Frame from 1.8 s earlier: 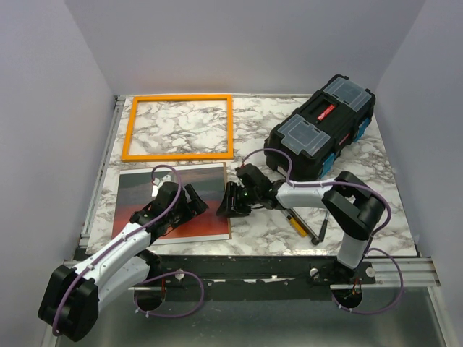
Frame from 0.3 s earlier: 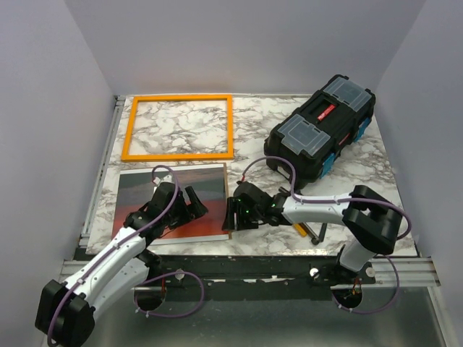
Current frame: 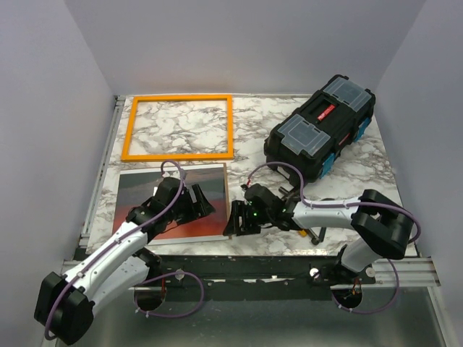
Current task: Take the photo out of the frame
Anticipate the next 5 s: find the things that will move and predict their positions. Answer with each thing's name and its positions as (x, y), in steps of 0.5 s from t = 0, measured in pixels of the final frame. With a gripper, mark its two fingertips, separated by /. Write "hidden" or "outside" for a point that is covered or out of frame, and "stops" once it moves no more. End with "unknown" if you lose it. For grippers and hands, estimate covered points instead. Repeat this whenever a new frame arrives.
robot's left gripper: (197, 215)/(214, 209) (196, 221)/(213, 215) (196, 221)/(212, 215) (195, 221)/(212, 214) stops
robot's right gripper: (224, 234)/(236, 234) (222, 238)/(231, 240) (221, 236)/(230, 238) (219, 233)/(229, 237) (213, 226)/(221, 231) (221, 217)/(234, 219) (223, 231)/(230, 232) (223, 233)/(230, 234) (219, 232)/(228, 234) (213, 228)/(221, 232) (219, 229)/(227, 233)

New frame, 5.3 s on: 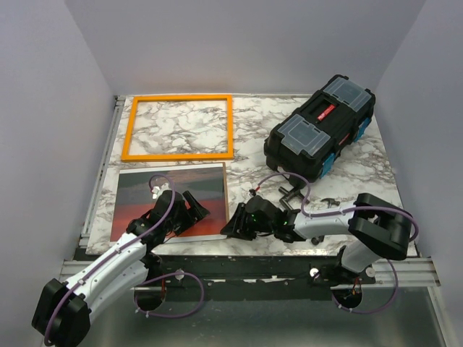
robot's left gripper: (192, 223)/(208, 212) (192, 223)/(208, 213) (191, 223)/(207, 213) (188, 224)/(206, 215) (192, 218)/(210, 210) (184, 218)/(202, 206) stops

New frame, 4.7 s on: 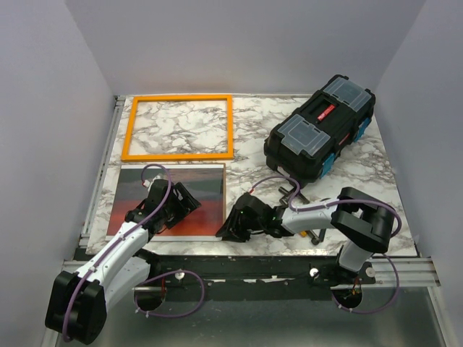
sunset photo: (168, 202) (168, 202) (168, 202) (168, 202) (169, 203) (170, 204) (172, 204) (173, 205) (177, 207) stops
robot's left gripper: (183, 217)/(200, 204) (183, 217)/(200, 204) (183, 217)/(199, 204) (182, 219)/(199, 206) (190, 217)/(210, 211) (190, 212)/(212, 208) (195, 213)/(219, 212) (191, 213)/(217, 214) (185, 214)/(210, 213) (186, 218)/(211, 216) (187, 219)/(212, 216)
robot's right gripper: (218, 235)/(224, 239) (215, 233)/(221, 237) (219, 233)/(222, 235) (218, 233)/(219, 234) (219, 233)/(219, 233) (218, 229)/(218, 229) (219, 229)/(220, 229) (221, 230)/(221, 230) (229, 230)/(229, 230) (231, 230)/(236, 233) (228, 228)/(231, 229)

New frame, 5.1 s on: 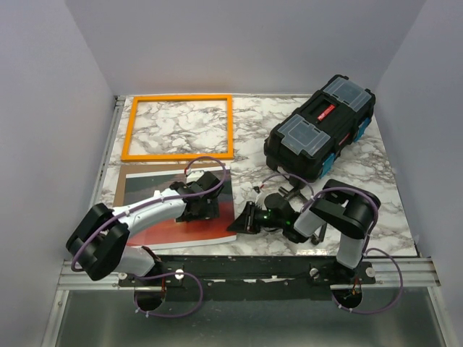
sunset photo: (177, 208) (177, 206) (190, 200) (224, 182) (236, 156) (188, 158) (147, 154) (159, 197) (167, 201) (171, 202) (171, 202)
robot's left gripper: (187, 218)/(212, 215) (188, 199)/(213, 194) (179, 204)/(201, 195) (172, 189)/(194, 179) (144, 176)/(166, 164) (92, 184)/(114, 172) (55, 194)/(77, 182) (87, 190)/(110, 177) (112, 187)/(136, 175) (123, 185)/(146, 173) (131, 179)/(155, 170)
robot's right gripper: (228, 228)/(229, 229) (224, 219)/(225, 219) (238, 209)/(238, 209) (255, 183)/(256, 183) (247, 154)/(247, 154) (183, 146)/(183, 146) (175, 147)/(175, 147) (208, 210)/(208, 210) (216, 218)/(217, 218) (227, 217)/(242, 218) (283, 176)/(306, 175)

